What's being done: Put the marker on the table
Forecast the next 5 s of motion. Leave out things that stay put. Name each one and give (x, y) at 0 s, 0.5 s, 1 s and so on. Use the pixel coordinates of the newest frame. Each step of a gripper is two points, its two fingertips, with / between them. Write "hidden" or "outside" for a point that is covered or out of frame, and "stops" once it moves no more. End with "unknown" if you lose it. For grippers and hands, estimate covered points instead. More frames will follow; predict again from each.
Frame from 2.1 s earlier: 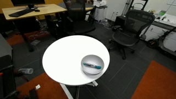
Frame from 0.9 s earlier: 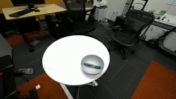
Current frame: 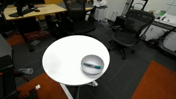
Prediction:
gripper: (5, 21)/(21, 16) (16, 27)/(33, 21) (33, 30)/(49, 23) (52, 34)/(66, 27) (70, 37)/(82, 30) (76, 40)/(86, 33) (76, 40)/(86, 33) (76, 39)/(86, 33) (78, 46)/(87, 38) (80, 53)/(88, 45) (82, 58)/(88, 50)

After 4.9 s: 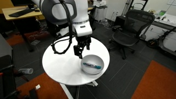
teal marker: (92, 66) (92, 66) (92, 66) (92, 66) (92, 66) (92, 66) (92, 66) (92, 66) (92, 67) (94, 66) (98, 61)
gripper: (82, 58)/(88, 50) (83, 60)/(88, 52) (85, 64)/(90, 56) (87, 67)/(91, 59) (88, 68)/(93, 60) (90, 70)/(94, 62) (91, 70)/(95, 62) (92, 70)/(94, 64) (92, 69)/(93, 67) (93, 69)/(94, 67) (100, 65)/(101, 63)

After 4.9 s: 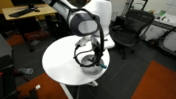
teal marker: (97, 64) (101, 53) (94, 34) (82, 20) (76, 21) (70, 23) (69, 29) (70, 34) (71, 39) (71, 42) (71, 44)
gripper: (97, 66)/(98, 64) (102, 56)/(102, 54) (96, 35)/(96, 34) (83, 21)/(83, 19) (74, 17)/(74, 16) (71, 24)/(71, 23) (71, 30)/(72, 29) (71, 35)/(71, 34) (72, 40)/(72, 39) (72, 43)/(73, 42) (72, 45)/(72, 44)

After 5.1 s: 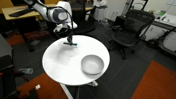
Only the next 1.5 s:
gripper: (71, 45)/(72, 44) (69, 45)/(70, 41) (69, 44)/(71, 40) (76, 42)/(78, 38)

